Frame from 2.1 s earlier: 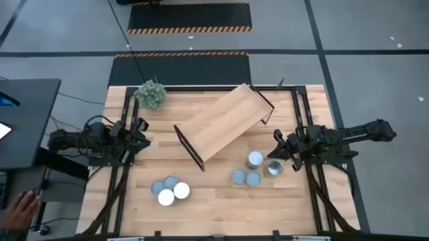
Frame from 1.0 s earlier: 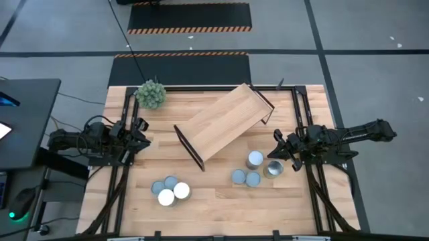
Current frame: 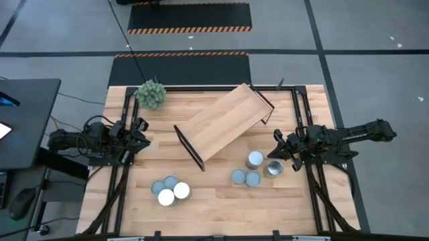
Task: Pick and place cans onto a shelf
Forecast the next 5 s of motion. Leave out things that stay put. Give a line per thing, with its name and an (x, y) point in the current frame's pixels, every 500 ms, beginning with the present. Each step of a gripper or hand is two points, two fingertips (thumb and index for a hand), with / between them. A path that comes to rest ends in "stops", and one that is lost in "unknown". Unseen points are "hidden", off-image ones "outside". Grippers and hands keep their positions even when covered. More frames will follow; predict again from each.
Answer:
robot's left gripper: (149, 142)/(149, 144) (145, 137)/(143, 138) (136, 121)/(134, 122) (148, 114)/(147, 114) (159, 108)/(158, 108) (174, 119)/(174, 126) (168, 159)/(168, 168) (159, 189)/(158, 200) (150, 201)/(151, 219) (152, 196)/(156, 213) (161, 194)/(168, 209)
robot's right gripper: (267, 156)/(267, 156) (267, 156)/(267, 156) (265, 153)/(265, 152) (269, 141)/(269, 140) (295, 109)/(295, 109) (290, 106)/(289, 106) (276, 111)/(276, 111) (275, 113)/(274, 112) stops

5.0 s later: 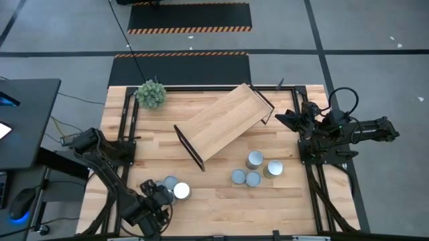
tall tin can with yellow and blue label: (168, 198) (168, 198) (167, 198) (177, 181) (204, 143) (215, 125) (222, 112) (226, 105) stops
robot's left gripper: (161, 194)/(168, 209) (167, 192)/(174, 207) (165, 196)/(171, 210) (172, 191)/(174, 207) (203, 133)/(204, 149) (224, 91)/(223, 105) (232, 85)/(232, 98) (224, 97)/(223, 110) (228, 95)/(226, 112) (225, 91)/(224, 109) (218, 88)/(218, 106)
robot's right gripper: (275, 116)/(274, 116) (275, 116)/(274, 116) (275, 116)/(274, 116) (275, 116)/(274, 116) (274, 116)/(274, 116) (270, 109)/(270, 109) stops

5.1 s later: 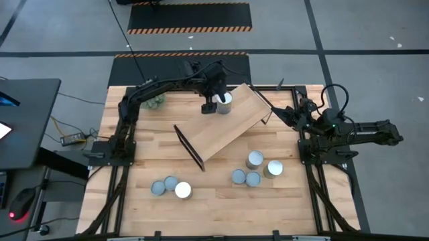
tall tin can with yellow and blue label: (224, 103) (226, 101) (229, 99) (233, 96) (237, 96) (241, 99) (242, 100) (243, 100) (244, 98) (245, 94) (246, 90)
robot's left gripper: (214, 88)/(215, 105) (214, 101)/(216, 115) (221, 91)/(222, 106) (227, 82)/(227, 97) (229, 86)/(229, 101) (236, 87)/(234, 102) (233, 82)/(234, 97) (231, 81)/(233, 96) (233, 81)/(235, 96) (234, 70)/(237, 85) (235, 71)/(238, 86)
robot's right gripper: (271, 108)/(271, 108) (271, 108)/(271, 108) (271, 108)/(271, 108) (271, 108)/(271, 108) (272, 108)/(271, 107) (265, 110)/(265, 110) (258, 113)/(259, 112) (252, 111)/(259, 102) (246, 106)/(256, 94) (245, 100)/(256, 90) (244, 97)/(255, 88)

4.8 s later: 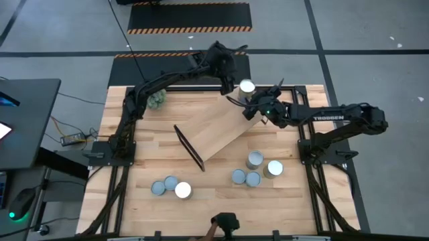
human hand: (193, 239)/(216, 223) (195, 240)/(219, 226) (200, 240)/(219, 228) (196, 238)/(219, 222) (195, 237)/(217, 220) (193, 236)/(215, 218) (192, 236)/(213, 218) (191, 239)/(207, 222) outside outside outside
robot's left gripper: (232, 67)/(236, 82) (235, 72)/(238, 87) (233, 79)/(236, 93) (234, 70)/(238, 85) (232, 66)/(237, 80) (231, 67)/(236, 81) (230, 67)/(235, 81) (225, 68)/(230, 82) (223, 77)/(229, 90) (230, 102)/(233, 118) (219, 108)/(220, 120)
robot's right gripper: (246, 97)/(257, 88) (247, 97)/(258, 87) (260, 91)/(272, 82) (255, 89)/(266, 80) (253, 91)/(264, 82) (253, 90)/(264, 81) (249, 90)/(259, 81) (250, 94)/(260, 84) (250, 125)/(255, 113) (256, 150)/(257, 137) (259, 152)/(261, 140)

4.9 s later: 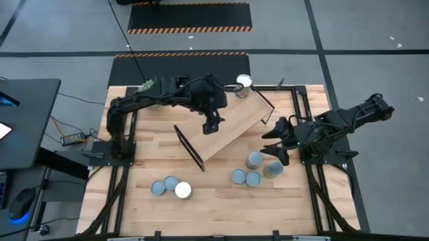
tall tin can with yellow label: (273, 169) (273, 169) (273, 169) (273, 169) (273, 169) (273, 169) (273, 169) hidden hidden hidden (273, 156)
robot's left gripper: (222, 107)/(223, 120) (207, 115)/(207, 125) (197, 122)/(197, 130) (182, 132)/(183, 140) (177, 135)/(179, 141) (166, 128)/(168, 132) (161, 123)/(165, 131) (162, 126)/(165, 134) stops
robot's right gripper: (260, 151)/(261, 138) (259, 154)/(262, 143) (257, 157)/(259, 145) (259, 164)/(261, 151) (265, 164)/(268, 150) (271, 163)/(276, 149) (276, 170)/(278, 154) (274, 177)/(273, 159) (274, 178)/(271, 160) (276, 178)/(272, 164) (278, 162)/(275, 147)

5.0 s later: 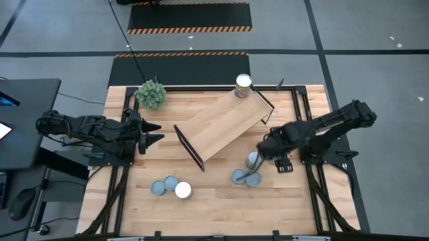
tall tin can with yellow label: (273, 156) (263, 130) (257, 111) (257, 103) (259, 105) (259, 103) (257, 101) stops
robot's left gripper: (162, 128)/(165, 136) (162, 126)/(164, 135) (157, 114)/(161, 123) (158, 111)/(162, 121) (158, 111)/(162, 121) (158, 111)/(162, 121) (158, 112)/(162, 122) (158, 113)/(162, 123) (161, 122)/(163, 132) stops
robot's right gripper: (278, 162)/(275, 147) (266, 135)/(265, 121) (259, 115)/(258, 101) (259, 109)/(258, 95) (260, 112)/(259, 98) (261, 108)/(260, 91) (261, 105)/(260, 87) (264, 108)/(265, 89) (258, 124)/(264, 106) (250, 150)/(258, 134) (249, 160)/(257, 145)

